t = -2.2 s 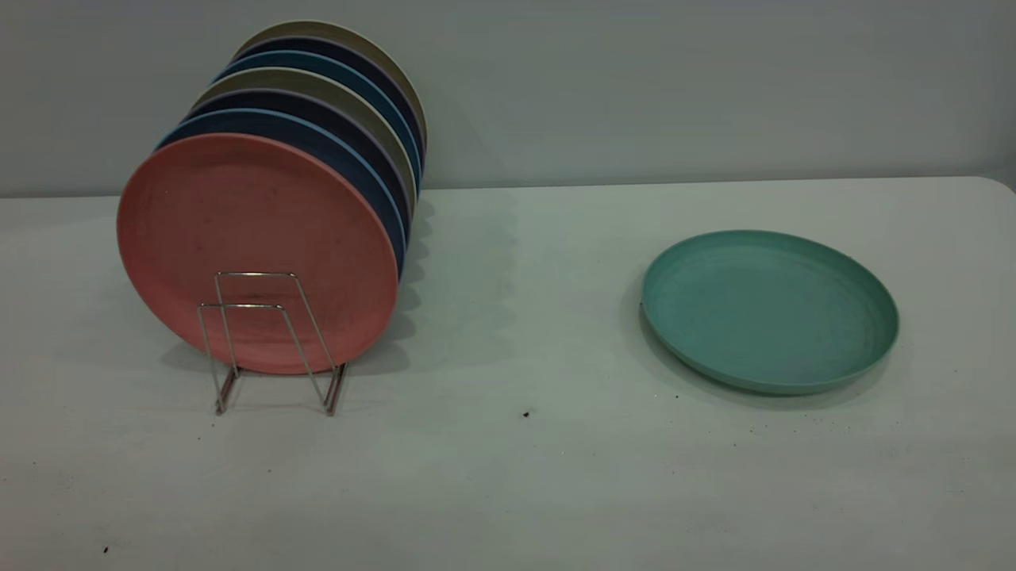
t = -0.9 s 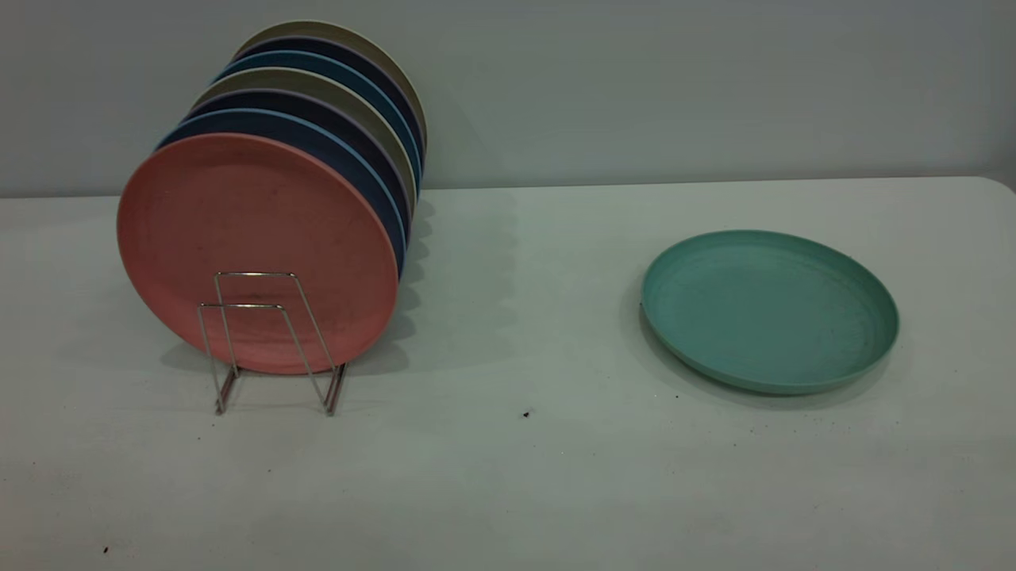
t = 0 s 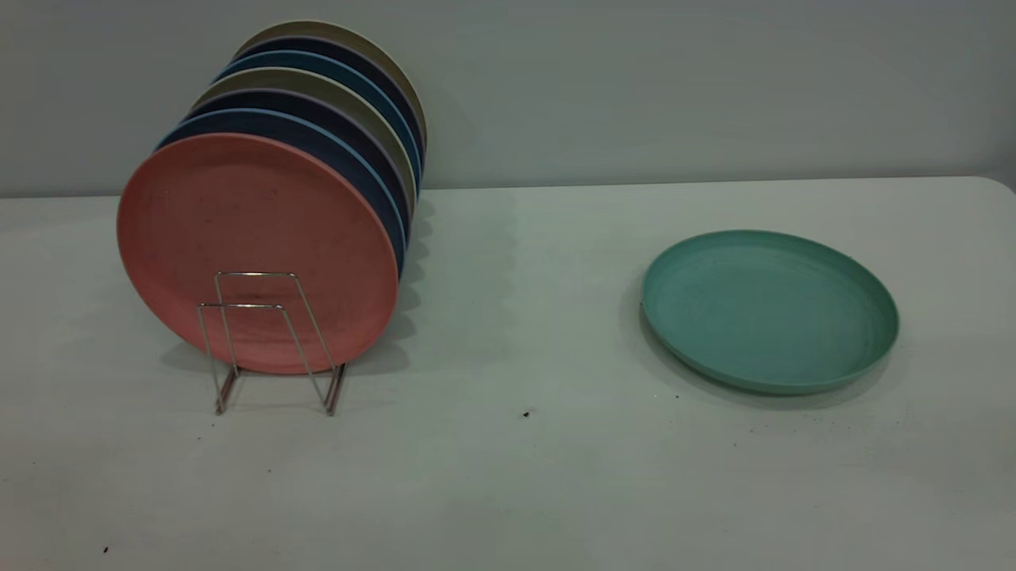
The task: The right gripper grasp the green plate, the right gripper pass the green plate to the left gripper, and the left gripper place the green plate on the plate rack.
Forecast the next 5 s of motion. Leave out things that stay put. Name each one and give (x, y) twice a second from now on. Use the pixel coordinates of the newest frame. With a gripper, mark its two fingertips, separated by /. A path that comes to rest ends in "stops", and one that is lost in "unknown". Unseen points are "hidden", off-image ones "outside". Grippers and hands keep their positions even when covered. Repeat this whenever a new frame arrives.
green plate: (770, 309) (770, 309) (770, 309) (770, 309) (770, 309) (756, 308) (720, 310) (670, 310) (616, 302) (576, 295) (562, 292)
robot's left gripper: outside outside (58, 102)/(129, 96) (315, 215)/(379, 218) (345, 221)/(408, 227) (345, 221)/(408, 227) (354, 222)/(418, 223) (394, 299)/(459, 280) (428, 285)/(493, 269) (459, 291)/(487, 283) (470, 274)/(480, 271)
robot's right gripper: outside outside (891, 241)/(959, 249) (881, 256)/(938, 274) (891, 301)/(931, 327) (846, 316)/(878, 339) (831, 333)/(832, 333) (744, 290)/(744, 291) (713, 290)/(714, 291) (669, 284)/(670, 285) (660, 259)/(671, 268)

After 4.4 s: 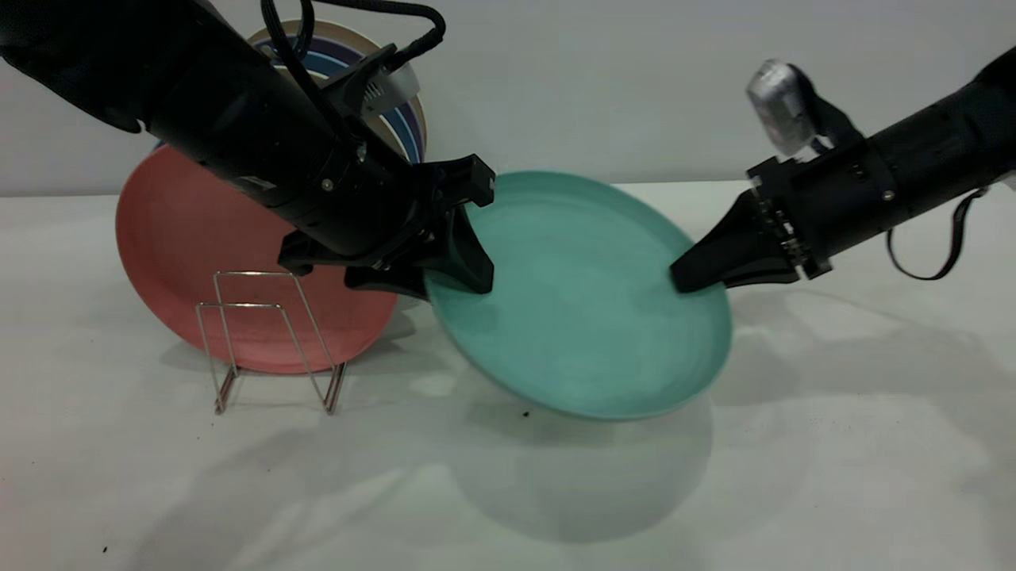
green plate: (578, 295) (564, 292) (493, 218) (342, 79) (211, 104) (144, 124) (158, 140) (170, 167) (200, 227) (232, 278) (237, 283)
robot's left gripper: (454, 294)/(490, 283) (470, 282)/(480, 279) (450, 173)/(459, 173) outside outside outside/(96, 13) (151, 27)/(149, 40) (169, 72)/(166, 84) (180, 102)/(176, 115) (186, 99)/(176, 136) outside
robot's right gripper: (677, 281)/(678, 281) (661, 276)/(668, 282) outside outside outside outside outside outside outside outside outside

